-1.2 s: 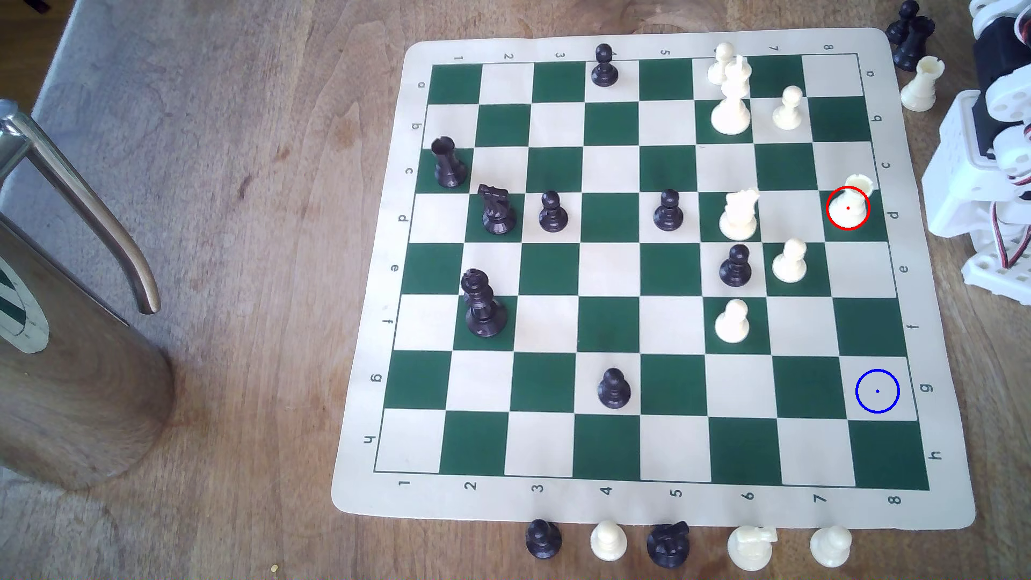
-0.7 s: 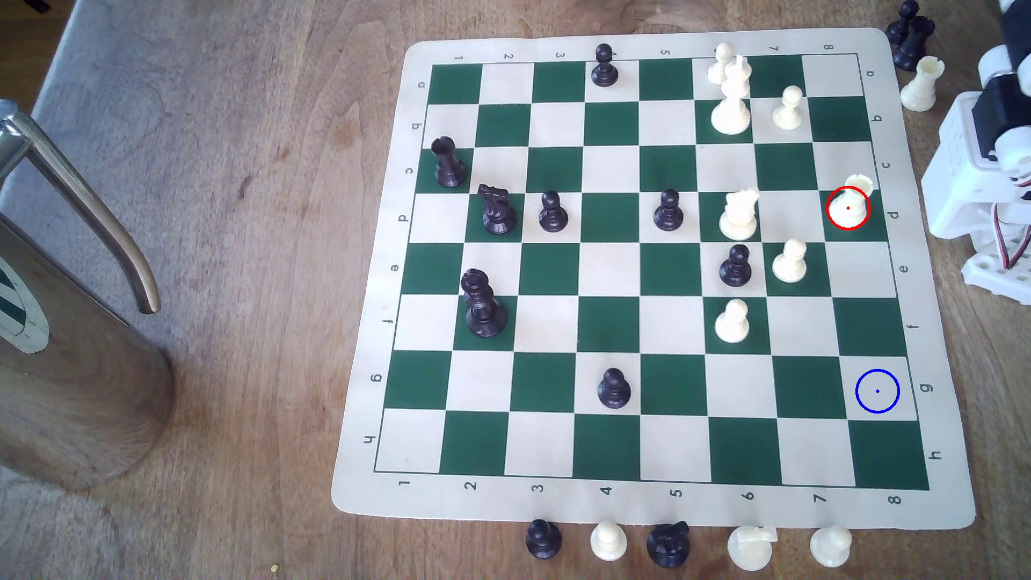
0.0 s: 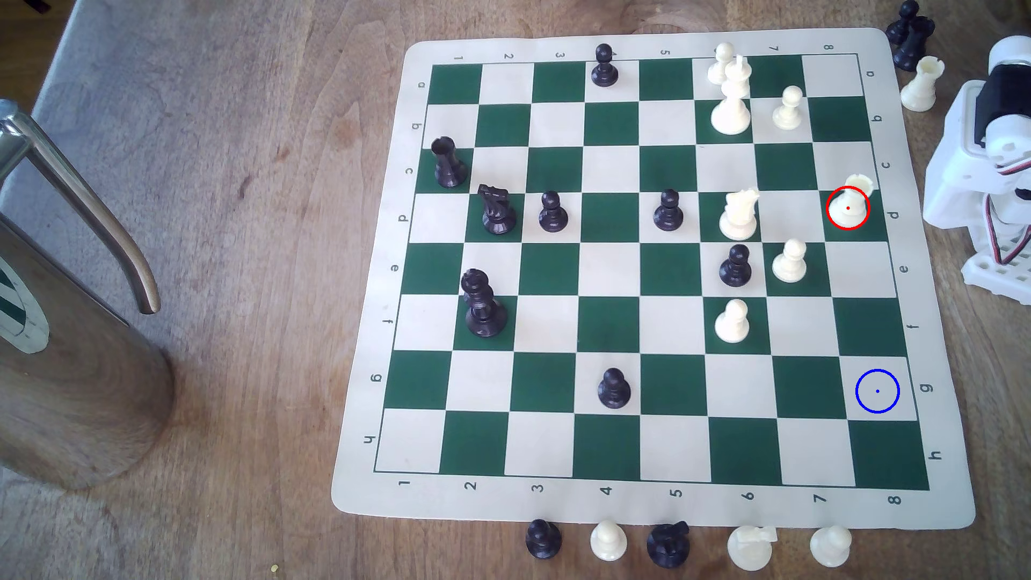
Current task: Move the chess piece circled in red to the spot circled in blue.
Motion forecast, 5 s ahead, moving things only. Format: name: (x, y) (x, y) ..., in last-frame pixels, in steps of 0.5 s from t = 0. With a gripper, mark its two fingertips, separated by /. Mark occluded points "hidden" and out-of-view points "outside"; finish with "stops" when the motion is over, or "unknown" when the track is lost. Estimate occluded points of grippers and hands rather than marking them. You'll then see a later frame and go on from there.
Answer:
white rook: (851, 201) (851, 201) (851, 201) (851, 201) (851, 201) (851, 201) (851, 201) (854, 195) (860, 174) (866, 229) (872, 304)
gripper: outside (863, 59)/(867, 36) (876, 154)/(880, 117) (860, 165)/(868, 131) (855, 183)/(862, 153) (850, 196)/(855, 167) (848, 202)/(853, 177) (851, 208)/(852, 197) (861, 189)/(863, 180) (872, 241)/(869, 230) (851, 357)/(846, 345)

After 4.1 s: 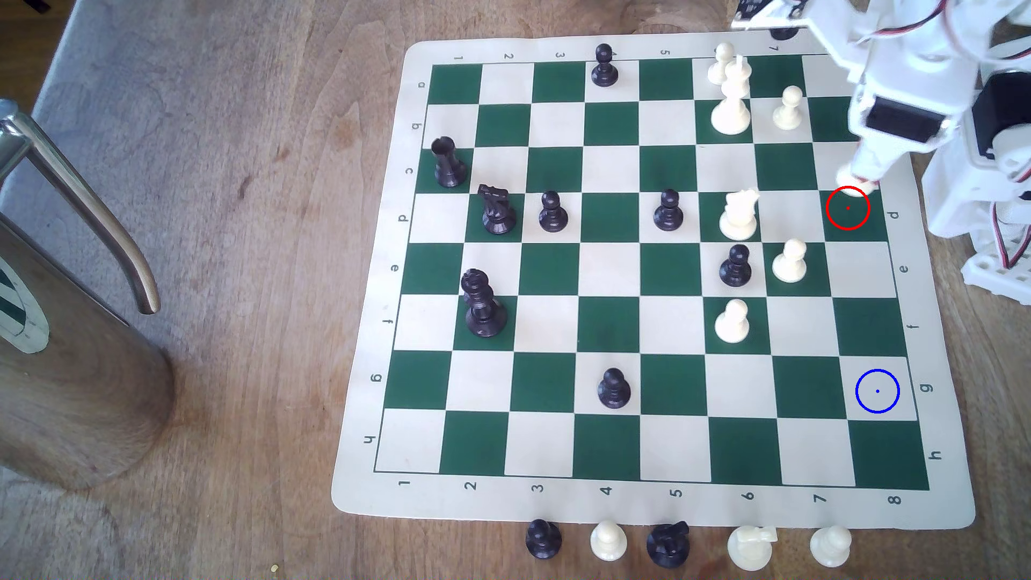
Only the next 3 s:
white rook: (862, 169) (868, 244) (873, 319) (879, 382) stops
gripper: (861, 182)/(862, 172) (864, 265)/(860, 254) (861, 364)/(856, 353) (887, 401)/(880, 391) (887, 404)/(880, 394) (888, 402)/(879, 389) (897, 381)/(872, 343)

